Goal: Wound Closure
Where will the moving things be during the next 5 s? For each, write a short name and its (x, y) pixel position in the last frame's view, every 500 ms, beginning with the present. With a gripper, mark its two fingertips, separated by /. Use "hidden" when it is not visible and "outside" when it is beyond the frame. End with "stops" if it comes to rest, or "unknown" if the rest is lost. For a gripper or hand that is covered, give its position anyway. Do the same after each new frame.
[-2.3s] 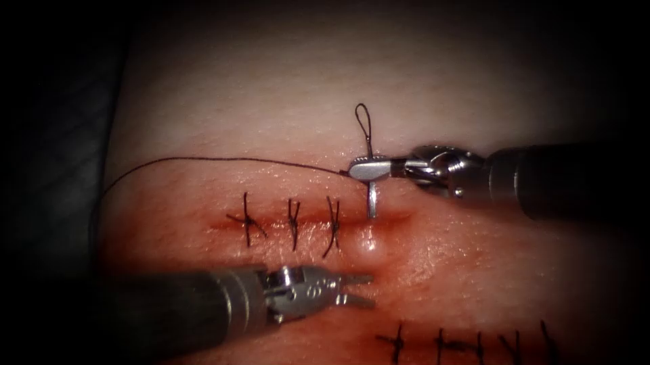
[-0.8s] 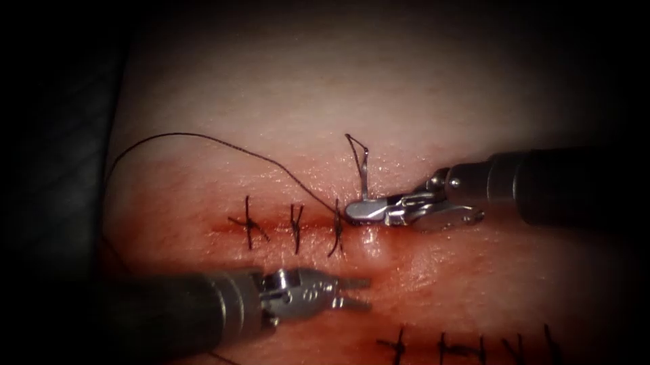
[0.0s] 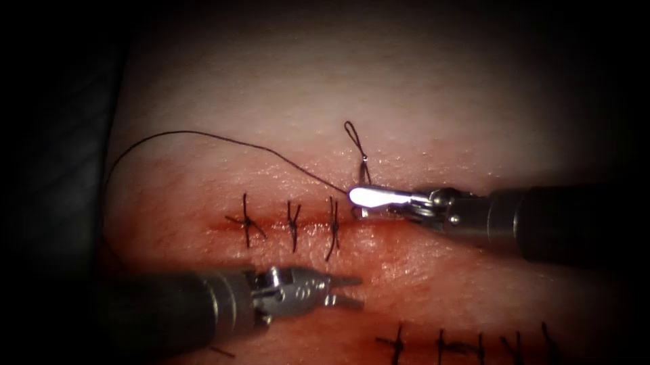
curved metal suture needle: (364, 197) (365, 196) (365, 196) (366, 196) (368, 196) (370, 197) (370, 200) (371, 204) (373, 210) stops
long black suture thread: (210, 184) (211, 188) (211, 188) (212, 188) (213, 188) (213, 188) (215, 191) (216, 194) (217, 197) (226, 196) (237, 189)
left gripper: (362, 282)/(364, 305) (361, 283)/(364, 307) (361, 284)/(364, 307) (362, 286)/(364, 308) (363, 288)/(364, 309) (364, 290)/(365, 309) (365, 293)/(366, 313) (366, 296)/(367, 316) (368, 299)/(369, 317) (367, 301)/(367, 318) (362, 296)/(362, 312)
right gripper: (350, 192)/(349, 197) (363, 171)/(361, 200) (348, 153)/(345, 181) (348, 162)/(345, 182) (347, 170)/(345, 183) (346, 178)/(345, 184) (346, 192)/(346, 197) (346, 204)/(347, 209) (348, 213)/(349, 218) (353, 227)/(354, 232) (357, 229)/(357, 234)

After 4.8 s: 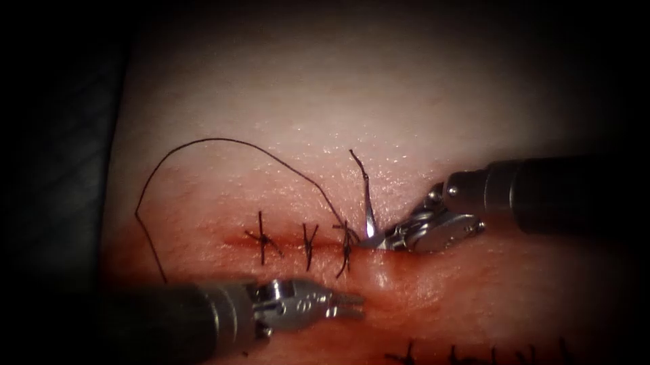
curved metal suture needle: (372, 218) (377, 204) (374, 199) (372, 195) (372, 196) (373, 197) (380, 198) (377, 198) (373, 209) (369, 204) (369, 198)
left gripper: (364, 300)/(364, 316) (359, 291)/(359, 305) (358, 291)/(358, 305) (357, 291)/(357, 305) (356, 292)/(356, 306) (354, 293)/(354, 307) (356, 293)/(356, 307) (361, 296)/(362, 311) (363, 301)/(363, 316) (358, 298)/(359, 313) (355, 295)/(355, 310)
right gripper: (357, 241)/(359, 245) (356, 211)/(355, 216) (366, 188)/(367, 205) (376, 164)/(378, 195) (361, 160)/(359, 194) (350, 163)/(348, 173) (359, 171)/(357, 176) (354, 178)/(353, 182) (347, 197)/(347, 202) (348, 207)/(348, 217) (350, 196)/(346, 212)

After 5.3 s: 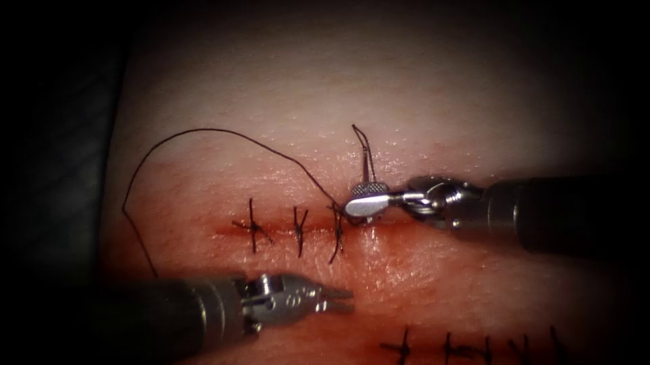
left gripper: (352, 294)/(352, 308) (352, 276)/(353, 298) (363, 262)/(363, 292) (373, 270)/(371, 295) (373, 280)/(371, 300) (370, 282)/(369, 301) (368, 283)/(368, 302) (368, 285)/(368, 302) (369, 286)/(369, 302) (372, 286)/(372, 301) (376, 289)/(376, 303)
right gripper: (350, 190)/(345, 209) (413, 164)/(415, 199) (424, 169)/(428, 214) (395, 151)/(395, 189) (362, 144)/(360, 176) (345, 159)/(343, 189) (347, 166)/(344, 194) (350, 172)/(347, 192) (351, 181)/(350, 188) (353, 191)/(354, 196) (354, 200)/(356, 207)

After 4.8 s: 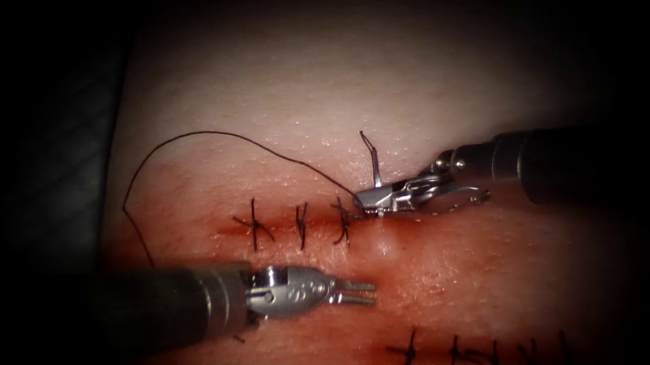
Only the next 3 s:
curved metal suture needle: (379, 197) (379, 203) (377, 204) (374, 206) (371, 207) (370, 192) (369, 188)
left gripper: (375, 288)/(375, 302) (378, 290)/(377, 304) (374, 285)/(373, 297) (371, 280)/(369, 289) (367, 273)/(366, 280) (355, 277)/(354, 285) (309, 222)/(312, 275)
right gripper: (354, 197)/(356, 204) (354, 205)/(356, 211) (352, 210)/(353, 216) (349, 215)/(350, 220) (347, 214)/(347, 219) (398, 166)/(396, 187) (436, 197)/(435, 237)

